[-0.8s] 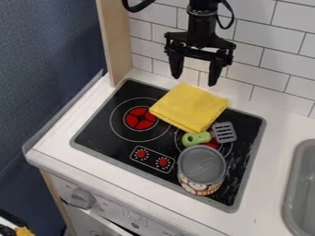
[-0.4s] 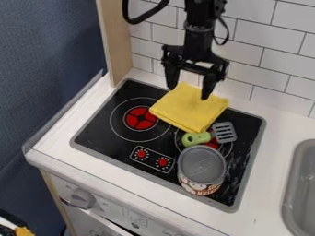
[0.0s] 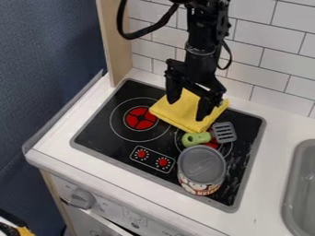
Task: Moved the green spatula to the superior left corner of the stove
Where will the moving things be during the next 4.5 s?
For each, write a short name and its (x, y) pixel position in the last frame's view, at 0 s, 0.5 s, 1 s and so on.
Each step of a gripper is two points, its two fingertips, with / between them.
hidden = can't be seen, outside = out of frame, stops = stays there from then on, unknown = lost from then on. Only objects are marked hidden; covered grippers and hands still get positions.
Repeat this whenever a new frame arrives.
green-handled grey spatula: (212, 135) (212, 135) (212, 135) (212, 135) (210, 132) (203, 112) (196, 92) (172, 91) (147, 89) (142, 91)
black robot gripper: (171, 102)/(199, 120) (181, 114)/(207, 136) (178, 125)/(204, 144) (178, 133)/(202, 149) (183, 138)/(199, 148) (177, 119)/(192, 130) (170, 101)/(185, 111) (146, 101)/(162, 109) (123, 101)/(139, 106) (120, 104)/(139, 111)

